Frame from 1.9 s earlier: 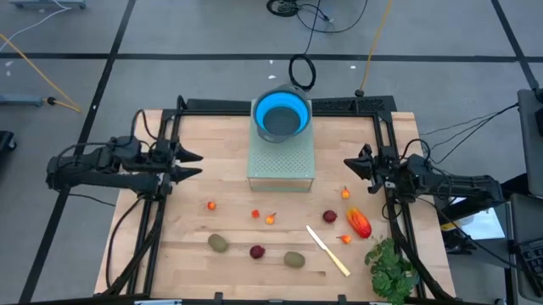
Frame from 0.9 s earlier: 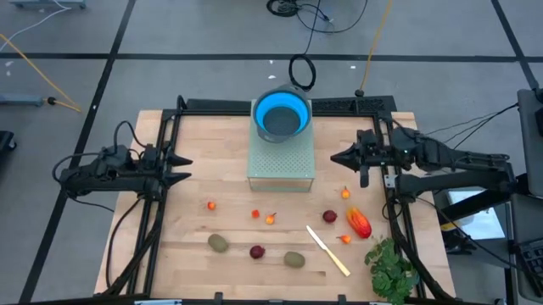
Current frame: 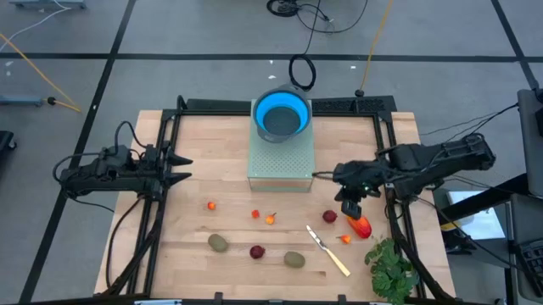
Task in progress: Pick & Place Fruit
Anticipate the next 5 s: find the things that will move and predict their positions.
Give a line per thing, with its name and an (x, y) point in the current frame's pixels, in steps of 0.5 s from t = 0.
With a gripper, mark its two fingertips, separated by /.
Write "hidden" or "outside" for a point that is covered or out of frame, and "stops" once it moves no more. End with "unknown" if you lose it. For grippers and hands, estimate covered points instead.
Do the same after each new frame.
robot's right gripper: (336, 200)/(336, 200) (355, 214)/(355, 214) (368, 217)/(368, 217) (368, 217)/(369, 217) (369, 217)/(378, 210) (366, 220)/(378, 210) (363, 223)/(373, 211) (364, 223)/(379, 207) (363, 224)/(379, 208) (359, 226)/(375, 211) (358, 227)/(373, 212)

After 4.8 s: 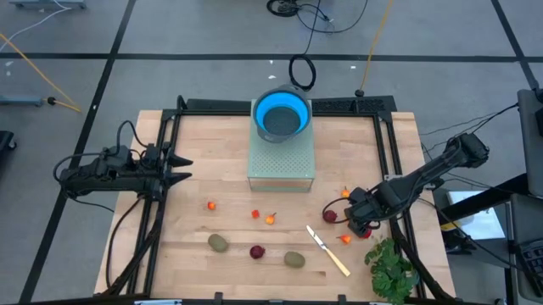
red and yellow mango: (359, 222) (360, 222) (361, 221) (361, 221) (361, 221) (364, 219) (363, 218) (347, 210) (338, 188) (339, 177) (340, 175)
robot's right gripper: (360, 226)/(376, 211) (354, 229)/(368, 215) (353, 230)/(367, 216) (355, 228)/(370, 215) (354, 228)/(369, 216) (357, 226)/(368, 217) (355, 225)/(365, 218) (338, 213)/(345, 210) (329, 191)/(332, 188) (332, 179)/(330, 175) (331, 179)/(331, 172)

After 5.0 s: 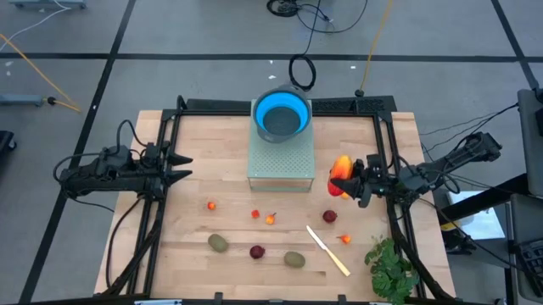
red and yellow mango: (340, 175) (340, 176) (342, 173) (344, 166) (334, 154) (319, 139) (304, 125) (305, 112) (298, 105) (289, 106) (287, 109)
robot's right gripper: (331, 179)/(331, 172) (330, 183)/(332, 168) (331, 180)/(336, 163) (332, 176)/(337, 159) (323, 158)/(330, 144) (306, 141)/(315, 129) (294, 130)/(301, 118) (297, 114)/(304, 103) (289, 109)/(294, 99) (280, 114)/(285, 105) (281, 113)/(286, 103)

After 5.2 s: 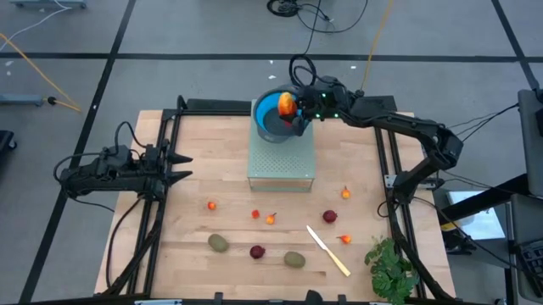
robot's right gripper: (279, 115)/(284, 106) (277, 117)/(282, 108) (277, 118)/(282, 109) (276, 118)/(282, 109) (276, 119)/(282, 108) (276, 119)/(282, 107) (275, 119)/(279, 107) (281, 122)/(282, 118) (297, 122)/(297, 122) (320, 132)/(320, 132) (334, 141)/(334, 141)

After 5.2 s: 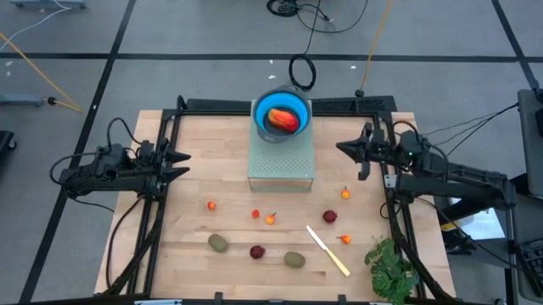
robot's left gripper: (192, 157)/(191, 169) (192, 156)/(191, 167) (192, 156)/(191, 167) (202, 158)/(202, 167) (215, 175)/(215, 183) (218, 184)/(220, 192) (216, 190)/(218, 200) (212, 212)/(216, 222) (207, 230)/(216, 236) (202, 245)/(214, 247) (204, 247)/(216, 245)
robot's right gripper: (337, 144)/(337, 144) (340, 150)/(340, 150) (337, 156)/(337, 156) stops

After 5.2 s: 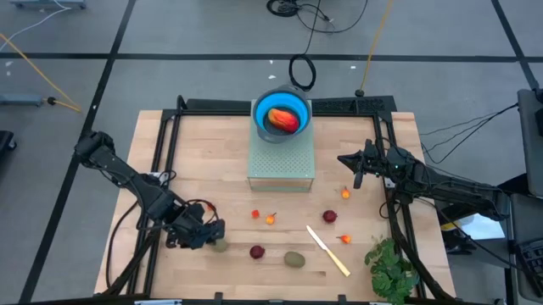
robot's left gripper: (204, 247)/(216, 244) (207, 244)/(219, 241) (209, 245)/(221, 242) (205, 247)/(227, 242) (203, 246)/(225, 238) stops

